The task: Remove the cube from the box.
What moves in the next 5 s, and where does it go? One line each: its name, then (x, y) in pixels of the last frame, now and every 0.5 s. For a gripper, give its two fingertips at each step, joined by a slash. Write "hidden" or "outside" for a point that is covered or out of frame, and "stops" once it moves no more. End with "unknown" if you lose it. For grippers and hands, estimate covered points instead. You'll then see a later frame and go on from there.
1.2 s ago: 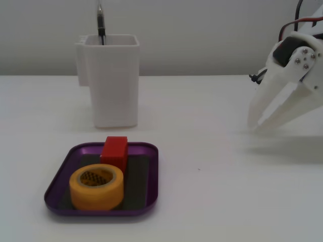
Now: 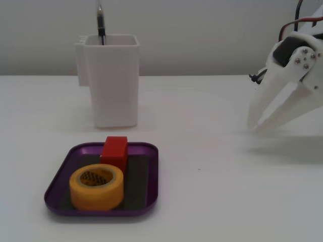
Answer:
red block: (115, 155) (115, 155) (115, 155) (115, 155) (115, 155) (116, 155) (116, 146) (123, 82) (175, 75) (208, 129) (206, 150)
white robot gripper: (250, 128)/(255, 131) (247, 106)/(252, 112) (241, 52)/(245, 62) (178, 86)/(201, 96) (115, 119)/(157, 130) (88, 146)/(132, 155) (100, 147)/(131, 152) (103, 84)/(135, 93) (154, 79)/(187, 81) (188, 131)/(220, 128) (187, 141)/(222, 145)

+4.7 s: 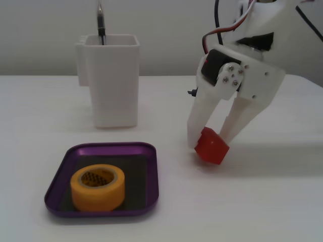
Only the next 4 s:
red block: (211, 146) (203, 153) stops
white robot gripper: (192, 147)/(222, 144) (183, 137)/(222, 146) (187, 41)/(218, 75) (206, 78)/(232, 111) (253, 131)/(258, 136) (256, 134)/(261, 138) stops

